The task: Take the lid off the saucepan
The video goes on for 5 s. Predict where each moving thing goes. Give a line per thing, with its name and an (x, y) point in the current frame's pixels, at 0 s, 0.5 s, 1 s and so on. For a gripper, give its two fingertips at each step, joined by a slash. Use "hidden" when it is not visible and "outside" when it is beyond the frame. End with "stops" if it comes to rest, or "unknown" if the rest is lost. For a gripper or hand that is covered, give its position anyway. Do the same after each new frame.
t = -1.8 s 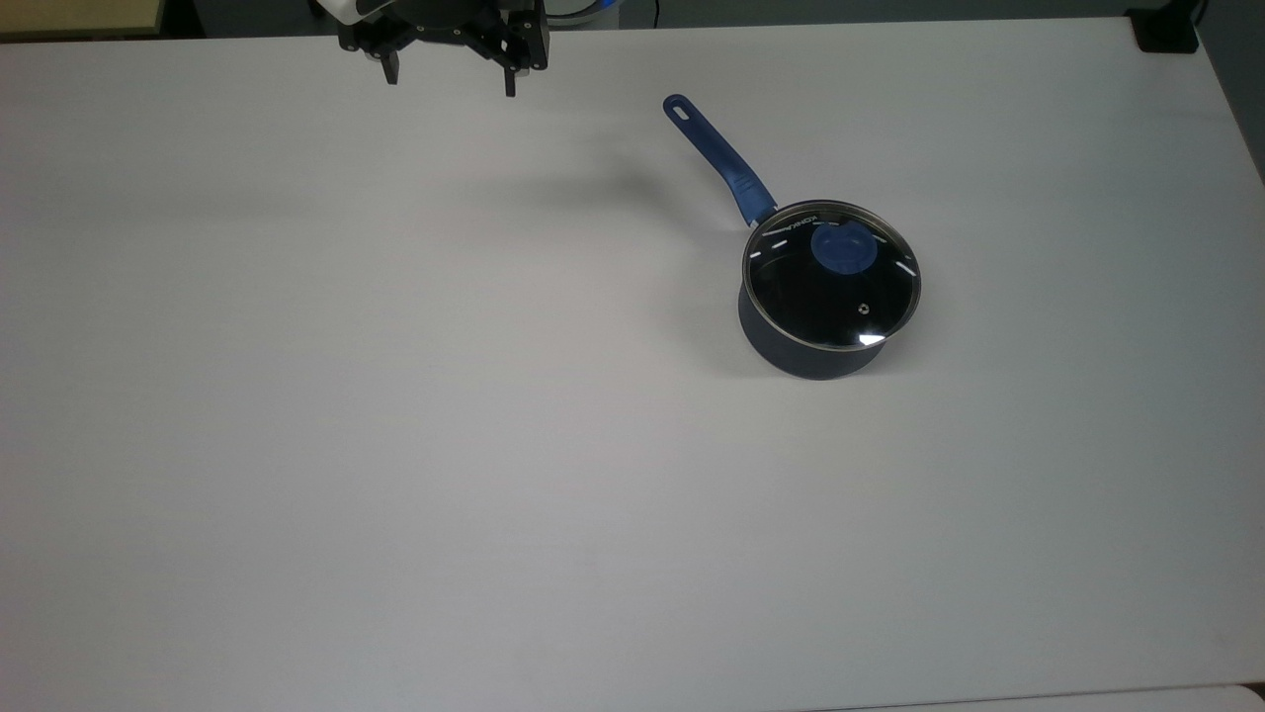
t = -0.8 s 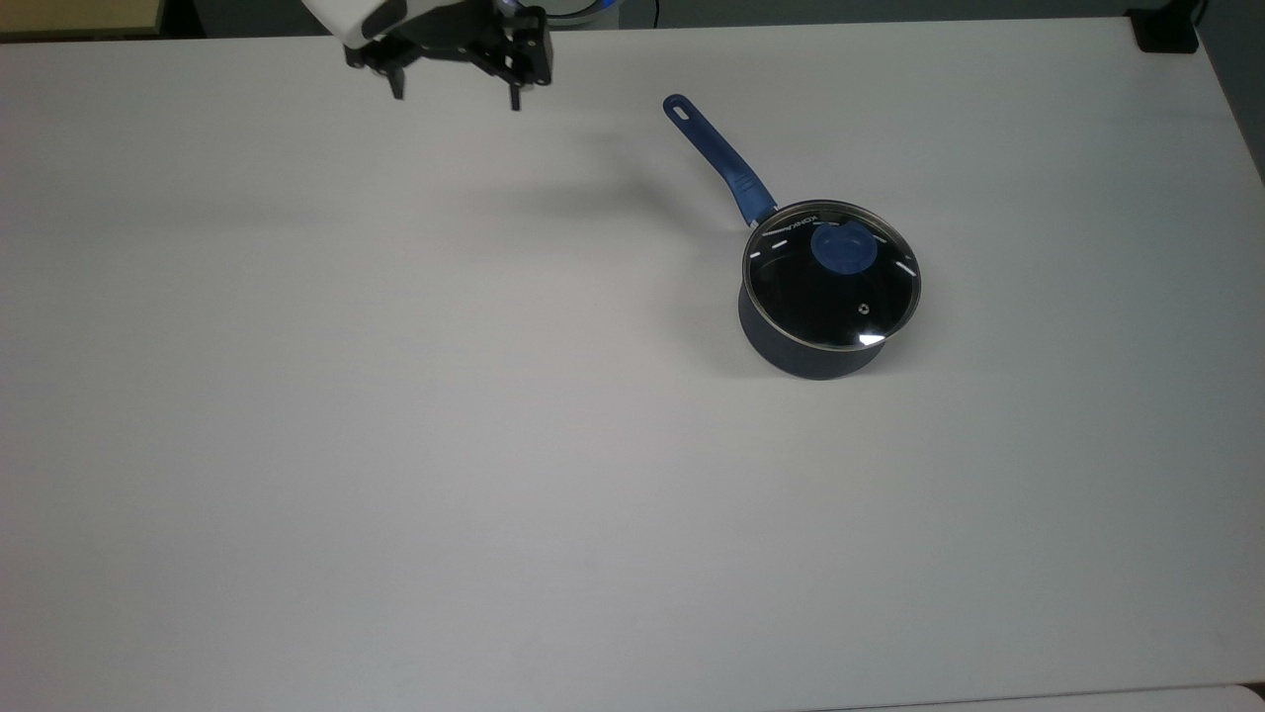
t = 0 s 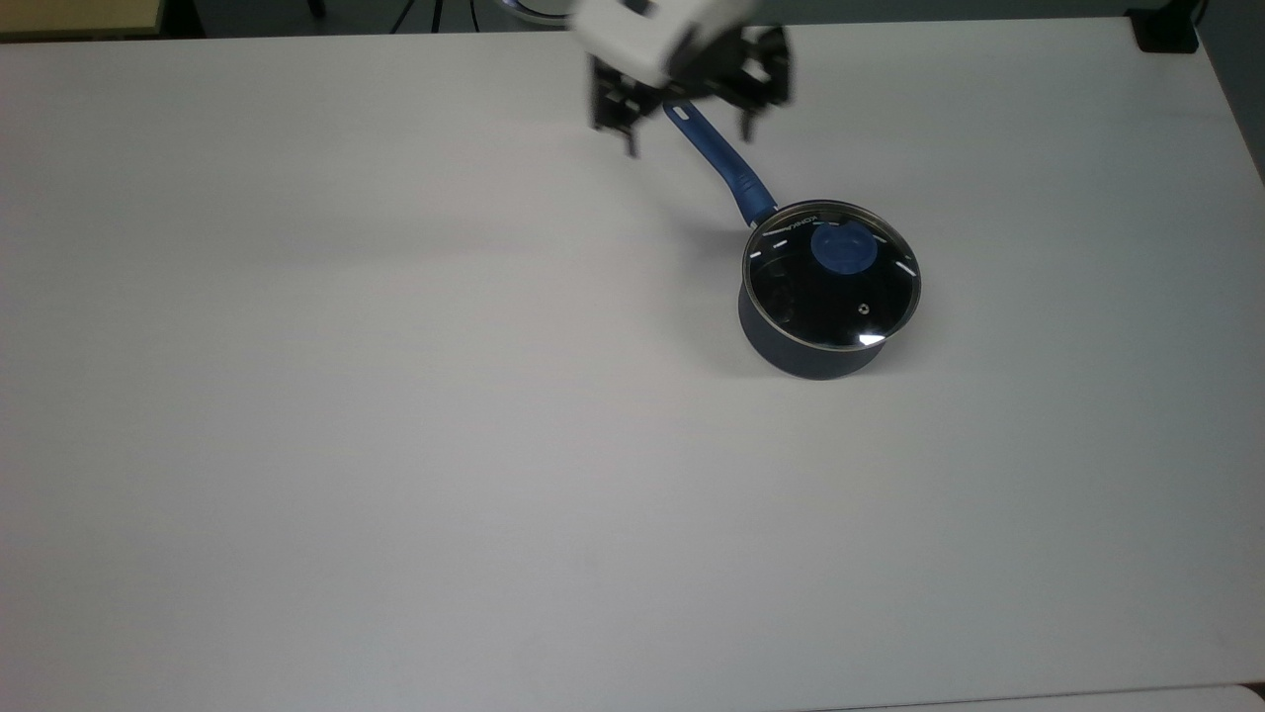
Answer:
gripper: (629, 142)/(734, 129) (782, 199)/(880, 187) (795, 231)/(886, 219) (794, 237)/(884, 226) (792, 246)/(881, 235) (799, 250)/(875, 241) (808, 249)/(875, 241) stops

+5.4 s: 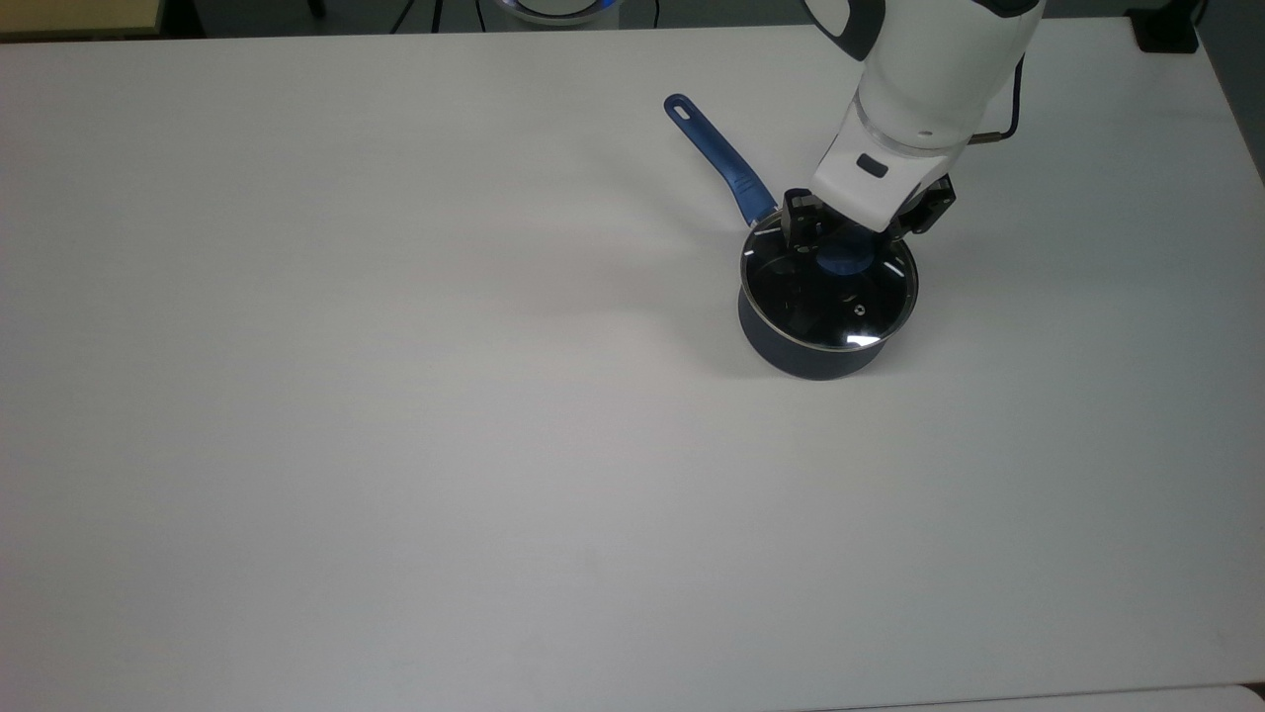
glass lid with blue knob: (830, 275) (829, 272) (825, 249) (751, 258) (589, 285) (459, 292) (413, 310) (391, 327) stops
gripper: (814, 252)/(877, 244) (813, 251)/(876, 243) (809, 223)/(873, 216) (751, 224)/(818, 220) (562, 259)/(630, 257) (418, 261)/(484, 257) (365, 297)/(427, 294) (359, 306)/(419, 303) (358, 306)/(419, 303) (343, 303)/(429, 302) (342, 232)/(435, 235)

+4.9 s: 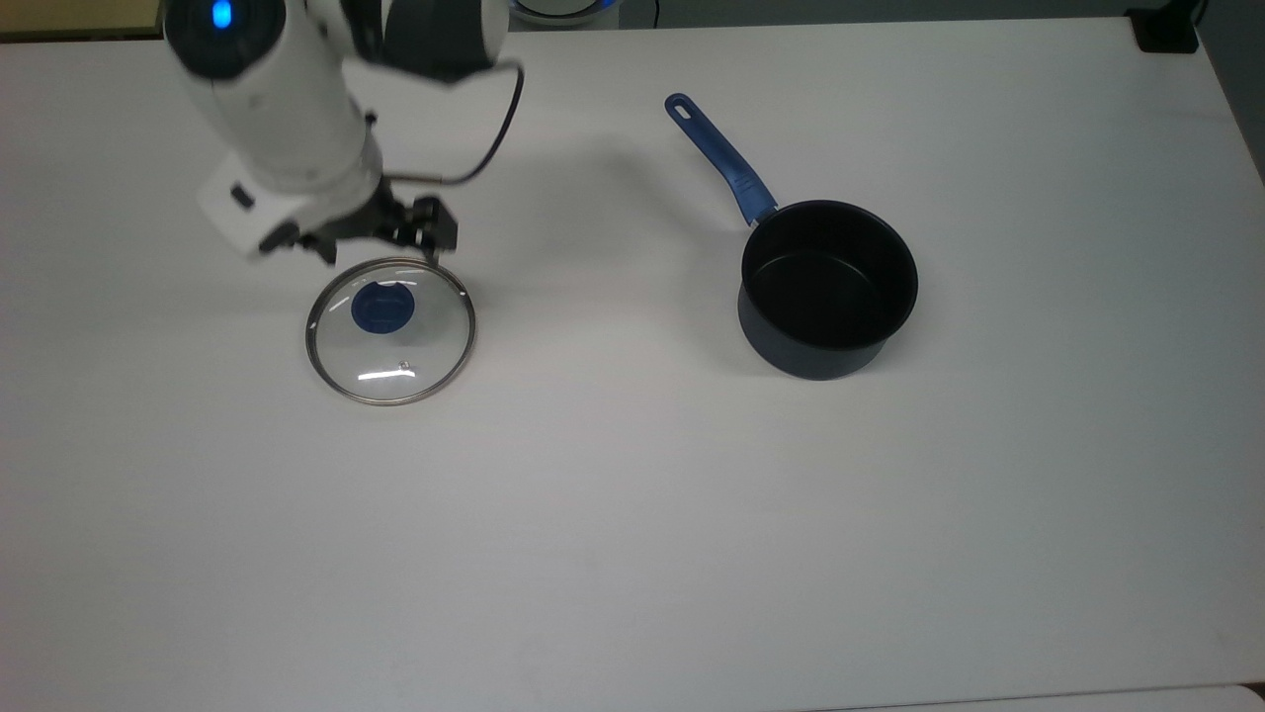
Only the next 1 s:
gripper: (340, 250)/(432, 252) (377, 136)/(481, 137) (385, 103)/(491, 104)

